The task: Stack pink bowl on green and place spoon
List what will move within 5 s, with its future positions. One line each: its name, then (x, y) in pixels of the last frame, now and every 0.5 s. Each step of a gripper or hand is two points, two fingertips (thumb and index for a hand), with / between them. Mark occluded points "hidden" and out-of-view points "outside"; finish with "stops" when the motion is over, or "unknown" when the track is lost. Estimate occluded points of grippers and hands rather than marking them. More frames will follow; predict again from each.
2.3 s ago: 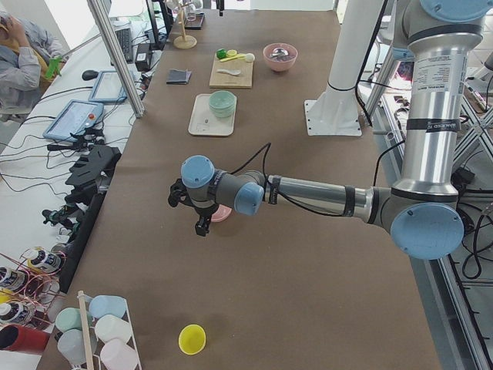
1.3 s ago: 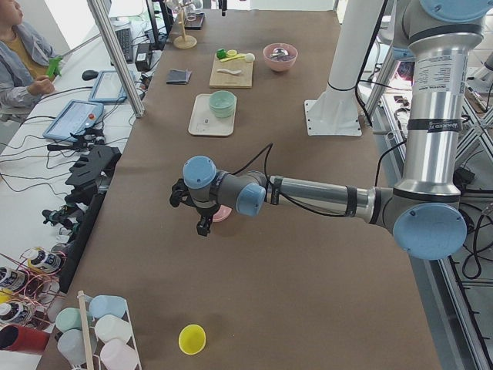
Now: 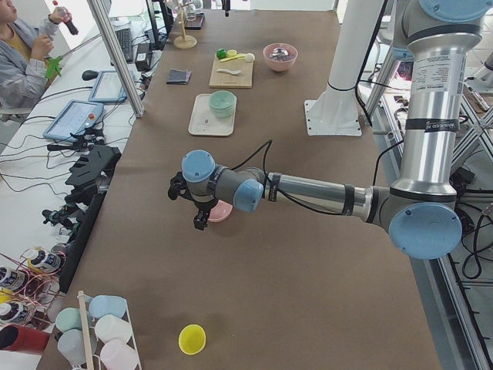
left gripper: (197, 228)/(203, 230) (198, 229)/(203, 231) (198, 230)/(203, 232) (198, 230)/(203, 232) (199, 228)/(205, 229) (201, 224)/(207, 226) (202, 224)/(207, 225) (201, 224)/(206, 225) (200, 221)/(204, 222) (200, 159)/(204, 161) (207, 136)/(211, 137)
right gripper: (226, 16)/(228, 16) (227, 17)/(229, 17) (228, 17)/(230, 17) (228, 17)/(230, 17) (228, 18)/(231, 18) (229, 20)/(232, 20) (231, 21)/(233, 21) (232, 22)/(234, 22) (233, 22)/(235, 22) (235, 31)/(237, 31) (231, 42)/(234, 42)
human hand on the left: (44, 36)/(50, 39) (38, 34)/(40, 34) (31, 31)/(29, 29) (25, 29)/(26, 26) (27, 29)/(31, 28) (35, 31)/(42, 32) (37, 32)/(44, 33) (37, 33)/(44, 34) (37, 32)/(44, 33) (39, 38)/(45, 37) (38, 37)/(44, 36)
human hand on the right: (63, 17)/(66, 11) (57, 28)/(62, 24) (50, 38)/(57, 38) (45, 40)/(53, 41) (44, 39)/(52, 40) (47, 39)/(55, 41) (48, 39)/(56, 42) (48, 40)/(56, 43) (49, 39)/(56, 42) (38, 21)/(44, 15) (32, 16)/(37, 10)

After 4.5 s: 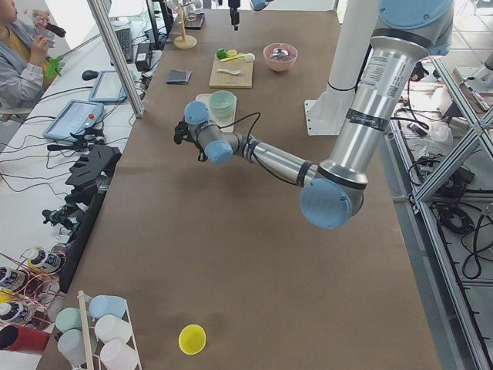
left gripper: (200, 160)/(204, 162) (207, 137)/(211, 138) (214, 113)/(217, 114) (218, 100)/(220, 102) (215, 105)/(217, 106) (212, 112)/(215, 114) (210, 119)/(213, 121) (207, 125)/(210, 127) (204, 131)/(208, 133) (200, 145)/(205, 146) (194, 174)/(199, 176)
right gripper: (235, 30)/(237, 30) (231, 41)/(234, 41) (228, 52)/(231, 52) (225, 60)/(229, 60) (225, 65)/(228, 65) (222, 68)/(225, 68) (220, 70)/(223, 70) (218, 76)/(221, 76) (216, 81)/(219, 81) (215, 76)/(218, 76) (218, 51)/(220, 51)
human hand on the left: (39, 38)/(45, 37) (38, 37)/(44, 36) (37, 37)/(43, 36) (36, 37)/(43, 35) (37, 37)/(43, 35) (37, 33)/(44, 31) (37, 30)/(44, 28) (39, 32)/(46, 30) (41, 33)/(48, 33) (43, 36)/(51, 36) (48, 41)/(55, 42)
human hand on the right: (39, 22)/(45, 15) (32, 16)/(38, 11) (25, 10)/(30, 6) (23, 8)/(27, 4) (25, 9)/(31, 5) (38, 25)/(45, 22) (48, 38)/(56, 36) (48, 39)/(57, 37) (49, 40)/(57, 39) (52, 36)/(60, 36) (61, 25)/(68, 23)

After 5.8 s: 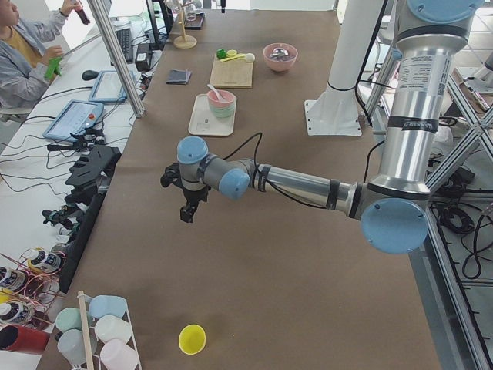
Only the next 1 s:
left gripper: (183, 220)/(190, 223) (185, 231)/(191, 234) (186, 242)/(192, 245)
human hand on the left: (55, 49)/(62, 51) (56, 54)/(64, 56) (57, 59)/(65, 61)
human hand on the right: (75, 8)/(79, 4) (77, 15)/(82, 11) (80, 22)/(85, 19)

